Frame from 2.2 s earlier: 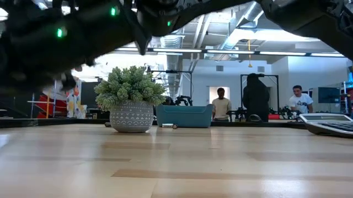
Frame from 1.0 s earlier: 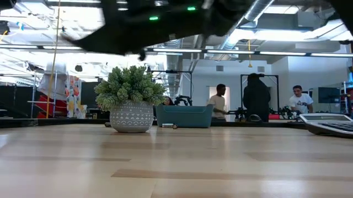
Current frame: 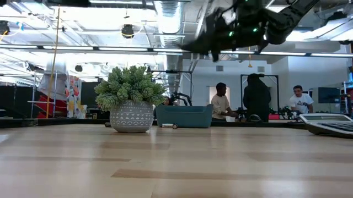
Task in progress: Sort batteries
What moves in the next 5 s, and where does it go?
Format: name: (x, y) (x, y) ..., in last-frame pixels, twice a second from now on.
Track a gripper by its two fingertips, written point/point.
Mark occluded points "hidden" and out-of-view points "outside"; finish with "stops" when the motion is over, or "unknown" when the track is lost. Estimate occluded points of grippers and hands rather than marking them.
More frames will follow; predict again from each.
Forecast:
black and red battery: hidden hidden hidden hidden hidden hidden hidden hidden hidden (17, 140) (30, 140)
robot's left gripper: (89, 6)/(92, 5) (97, 38)/(101, 39) (97, 40)/(101, 41) (93, 54)/(94, 55) (45, 80)/(25, 75) outside outside outside (7, 137)/outside (38, 150)/(15, 156) (50, 149)/(37, 152)
robot's right gripper: (183, 47)/(183, 47) (190, 73)/(190, 73) (180, 79)/(187, 81) (178, 51)/(184, 54) (180, 47)/(185, 52) stops

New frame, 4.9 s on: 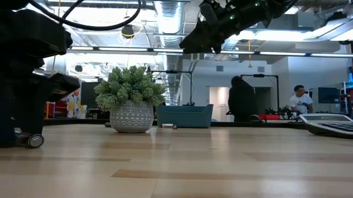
black and red battery: (26, 140) (54, 134) (113, 98) (164, 56) hidden hidden hidden hidden hidden hidden hidden
robot's left gripper: (51, 149)/(32, 153) (53, 148)/(46, 149) (118, 108)/(114, 109) (193, 39)/(192, 38) (315, 13)/(317, 10) outside outside outside outside outside outside
robot's right gripper: (180, 46)/(184, 52) (180, 43)/(185, 49) (192, 2)/(193, 11) outside outside outside outside outside outside outside outside

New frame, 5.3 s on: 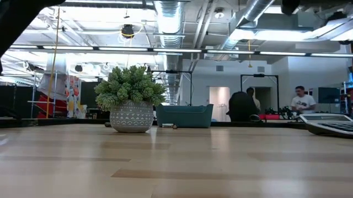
black and silver battery: hidden hidden hidden hidden hidden hidden hidden hidden (50, 76) (112, 38) hidden
robot's left gripper: outside outside (142, 7)/(142, 7) outside outside outside outside outside (37, 105)/(34, 104) (132, 39)/(130, 36) outside

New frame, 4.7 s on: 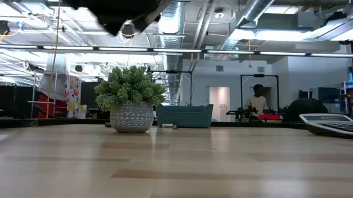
robot's left gripper: (164, 15)/(163, 11) outside outside outside outside outside outside outside outside outside outside
robot's right gripper: outside outside outside outside outside outside outside outside outside outside (194, 18)/(200, 24)

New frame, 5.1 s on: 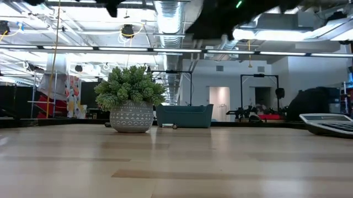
robot's left gripper: outside (114, 5)/(114, 5) (105, 4)/(105, 4) (105, 4)/(105, 4) (105, 4)/(105, 4) (105, 4)/(105, 4) (105, 4)/(105, 4) (105, 6)/(105, 6) (105, 7)/(105, 7) (112, 36)/(112, 36) (107, 72)/(108, 72)
robot's right gripper: (186, 33)/(193, 38) (178, 97)/(188, 99) (165, 119)/(176, 119) (171, 127)/(180, 127) (176, 131)/(178, 131) (177, 132)/(177, 132) (177, 125)/(177, 125) (179, 104)/(183, 102) (169, 114)/(172, 109) (169, 121)/(171, 117) (170, 121)/(172, 117)

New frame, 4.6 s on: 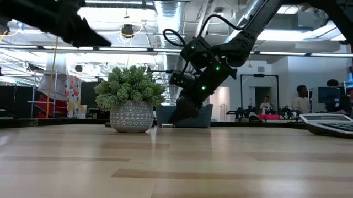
black and copper battery: (109, 125) (109, 125) (109, 125) (109, 125) (109, 125) (109, 125) (109, 125) (107, 124) (106, 114) (116, 75) (135, 56)
robot's left gripper: (112, 44)/(112, 44) (107, 79)/(108, 79) (108, 97)/(106, 98) (106, 117)/(102, 120) (109, 119)/(105, 122) (105, 127)/(102, 129) (104, 130)/(103, 131) (100, 129)/(100, 129) (99, 113)/(98, 114) (112, 81)/(112, 81) (127, 52)/(126, 51)
robot's right gripper: (169, 122)/(172, 117) (171, 123)/(173, 118) (171, 106)/(173, 103) (178, 77)/(178, 76) (179, 77)/(179, 76) (179, 77)/(179, 76) (180, 78)/(181, 77) (180, 78)/(181, 77) (180, 78)/(181, 77) (183, 68)/(183, 68) (198, 40)/(198, 42)

